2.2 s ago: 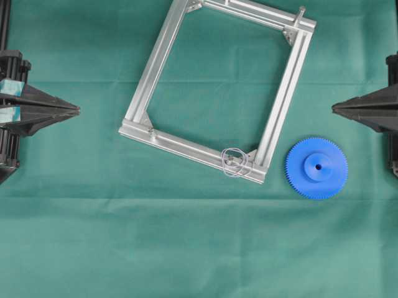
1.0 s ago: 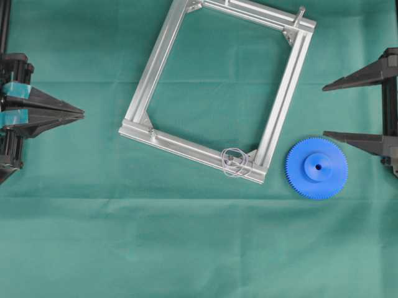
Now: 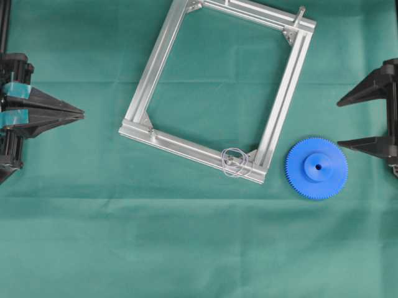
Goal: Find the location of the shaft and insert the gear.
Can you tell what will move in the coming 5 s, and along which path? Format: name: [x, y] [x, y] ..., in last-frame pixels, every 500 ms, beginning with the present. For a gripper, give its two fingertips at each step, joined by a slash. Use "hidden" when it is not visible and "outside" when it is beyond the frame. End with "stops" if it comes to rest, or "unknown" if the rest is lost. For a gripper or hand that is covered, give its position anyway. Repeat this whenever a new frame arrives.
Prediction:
robot's right gripper: [330, 146]/[335, 100] [336, 151]/[344, 107] [328, 159]/[336, 116] [316, 175]/[324, 135] [311, 179]/[319, 141] [306, 185]/[313, 147] [307, 186]/[316, 150] [305, 187]/[314, 151] [306, 183]/[312, 155] [307, 183]/[314, 155] [310, 179]/[318, 149]

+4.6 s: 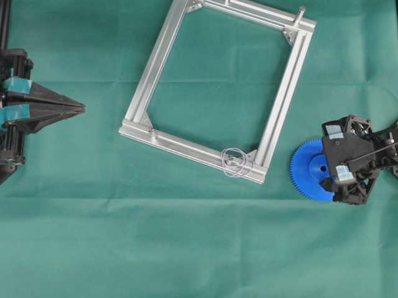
blue plastic gear: [322, 170] [316, 167] [310, 164] [296, 160] [270, 155] [249, 151] [246, 151] [241, 155] [231, 163] [227, 151] [227, 137]
robot's right gripper: [309, 182]/[316, 154] [310, 179]/[318, 148] [307, 174]/[317, 143] [279, 176]/[291, 146] [244, 171]/[258, 141] [233, 158]/[249, 129] [231, 159]/[246, 130] [225, 160]/[240, 132] [213, 177]/[226, 147] [208, 157]/[222, 128] [209, 144]/[224, 115]

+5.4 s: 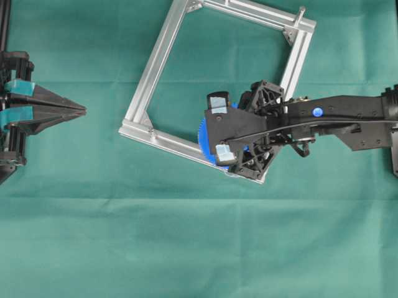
blue plastic gear: [233, 136] [234, 150] [233, 160] [231, 162] [229, 154] [230, 150] [233, 153] [233, 158] stops
robot's right gripper: [221, 145]/[235, 116] [220, 162]/[233, 132] [218, 174]/[231, 144] [215, 175]/[227, 144] [214, 160]/[226, 130] [221, 160]/[234, 130] [222, 165]/[234, 134] [221, 170]/[233, 140] [218, 171]/[229, 140] stops

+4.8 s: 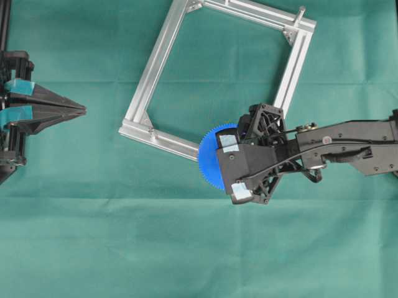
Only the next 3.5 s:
robot's right gripper: [216, 169]/[228, 138] [216, 170]/[227, 139] [215, 172]/[227, 142] [223, 171]/[234, 142] stops

